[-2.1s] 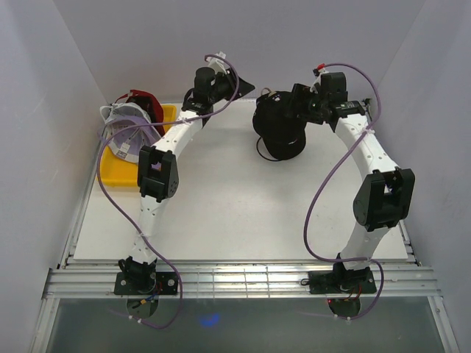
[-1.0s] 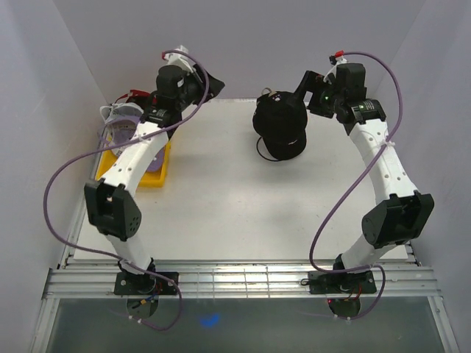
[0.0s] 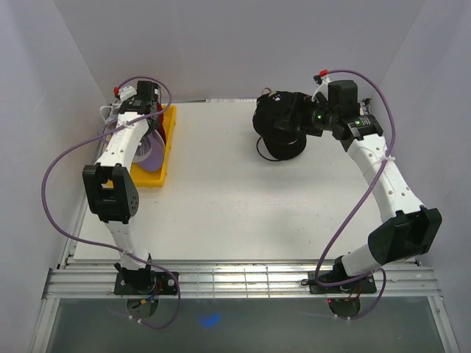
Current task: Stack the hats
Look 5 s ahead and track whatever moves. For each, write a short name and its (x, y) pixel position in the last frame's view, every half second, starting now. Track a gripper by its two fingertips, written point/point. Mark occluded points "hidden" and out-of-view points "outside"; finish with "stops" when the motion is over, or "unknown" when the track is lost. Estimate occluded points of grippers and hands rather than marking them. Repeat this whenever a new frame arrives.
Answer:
purple LA cap: (134, 140) (133, 143) (131, 134) (135, 109) (193, 64) (240, 43) (250, 46) (256, 53) (253, 62) (263, 55) (277, 73)
robot's left gripper: (137, 137)/(147, 131) (142, 139)/(146, 136) (139, 133)/(139, 133) (131, 107)/(131, 107) (193, 75)/(193, 75) (229, 65)/(229, 65) (237, 69)/(237, 69) (243, 79)/(243, 79) (240, 88)/(240, 88) (238, 103)/(241, 103) (222, 106)/(225, 109)
robot's right gripper: (276, 124)/(295, 129) (275, 126)/(294, 129) (273, 127)/(292, 131) (270, 121)/(288, 125) (263, 109)/(272, 120) (275, 89)/(272, 111) (273, 80)/(266, 104) (265, 76)/(258, 96) (265, 86)/(263, 91) (277, 71)/(277, 71) (292, 84)/(292, 84)

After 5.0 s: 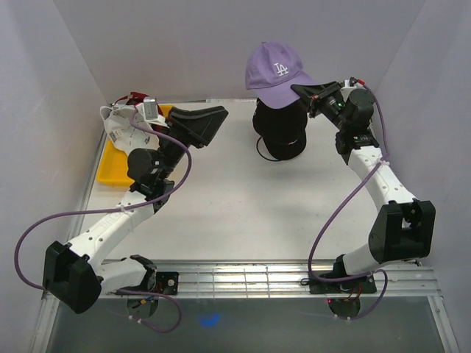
purple LA cap: (278, 74) (281, 83) (283, 93) (283, 103) (285, 109) (284, 114) (286, 119) (286, 124) stops
robot's left gripper: (223, 106)/(226, 110) (226, 113)/(230, 116) (229, 115)/(233, 118) (231, 118)/(236, 120) (234, 120)/(239, 122) (236, 117)/(241, 118) (237, 117)/(243, 118) (243, 105)/(250, 103) (243, 96)/(253, 94) (246, 99)/(256, 99) (253, 97)/(261, 97)
robot's right gripper: (292, 86)/(292, 86) (295, 102)/(295, 102) (301, 104)/(301, 104) (306, 116)/(305, 116) (303, 125)/(303, 125) (305, 127)/(305, 127) (305, 135)/(305, 135) (304, 144)/(304, 144) stops

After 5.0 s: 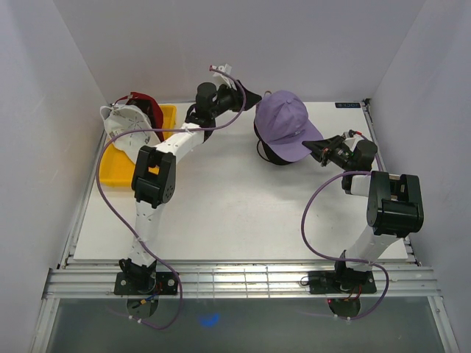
robot's left gripper: (253, 97)/(261, 97) (257, 103)/(264, 103) (261, 104)/(262, 104) (261, 104)/(262, 104) (261, 104)/(263, 104) (260, 104)/(262, 104) (260, 105)/(262, 104) (259, 105)/(261, 105) (254, 105)/(261, 105) (242, 96)/(254, 94) (210, 84)/(225, 79)
robot's right gripper: (303, 143)/(303, 143) (302, 143)/(302, 143) (302, 144)/(302, 144) (301, 150)/(301, 150) (300, 153)/(300, 158) (299, 155)/(299, 157) (299, 155)/(299, 158) (298, 162)/(299, 173) (298, 161)/(300, 174) stops

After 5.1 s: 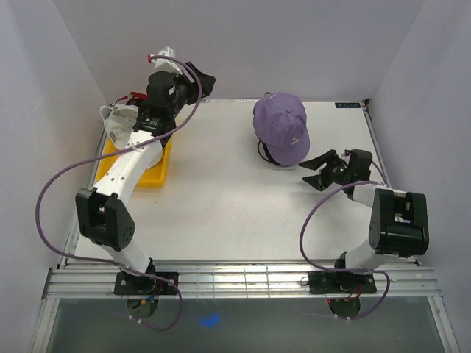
white NY cap: (132, 134) (132, 134) (132, 134) (132, 134) (132, 135) (132, 136) (149, 107) (165, 79) (183, 54) (208, 50) (217, 49)
robot's left gripper: (197, 84)/(212, 78) (137, 123)/(150, 111) (136, 130)/(146, 120) (143, 134)/(152, 125) (147, 141)/(153, 135) (145, 138)/(145, 138) (133, 119)/(133, 119) (137, 89)/(137, 89) (193, 77)/(193, 77) (215, 78)/(215, 78) (219, 77)/(219, 77)
robot's right gripper: (300, 164)/(303, 177) (299, 166)/(305, 176) (298, 169)/(306, 179) (298, 172)/(305, 182) (297, 173)/(305, 183) (297, 173)/(304, 183) (297, 171)/(304, 180) (293, 151)/(298, 161) (260, 116)/(262, 129) (255, 94)/(253, 112) (254, 89)/(251, 108)

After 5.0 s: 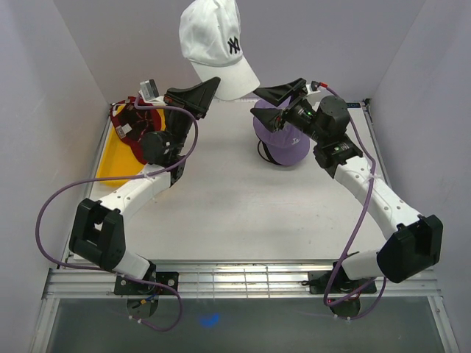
white NY cap: (216, 49) (219, 51) (225, 56) (235, 63) (232, 65) (232, 71) (253, 67) (276, 70) (277, 80) (278, 83) (278, 87)
robot's left gripper: (219, 77)/(219, 77) (220, 79)/(220, 79) (226, 83)/(226, 83) (233, 88)/(233, 88) (232, 88)/(232, 88) (233, 97)/(232, 97) (225, 109)/(221, 112) (215, 112)/(212, 117) (216, 113)/(212, 118) (218, 115)/(215, 119) (219, 115)/(216, 119)
robot's right gripper: (254, 89)/(251, 108) (257, 90)/(254, 108) (264, 94)/(259, 111) (256, 87)/(252, 102) (254, 91)/(253, 97) (255, 88)/(254, 90) (274, 77)/(274, 77) (295, 85)/(295, 86) (297, 96)/(297, 97) (299, 104)/(299, 104) (299, 117)/(299, 117)

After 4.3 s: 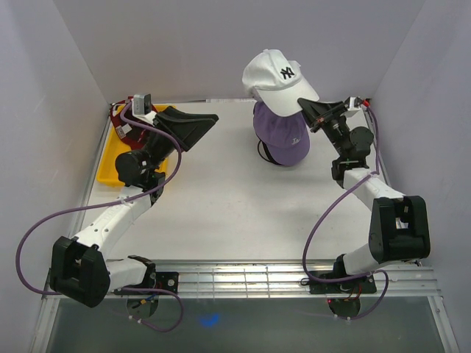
white NY cap: (278, 82) (278, 85) (278, 89) (279, 86) (278, 84) (277, 94) (280, 104) (283, 98) (282, 84) stops
robot's right gripper: (300, 98)/(299, 99) (298, 112)/(298, 112) (299, 124)/(299, 125) (302, 103)/(302, 103) (302, 90)/(302, 90) (298, 110)/(297, 110) (304, 123)/(304, 123) (306, 127)/(306, 127) (307, 96)/(307, 96) stops

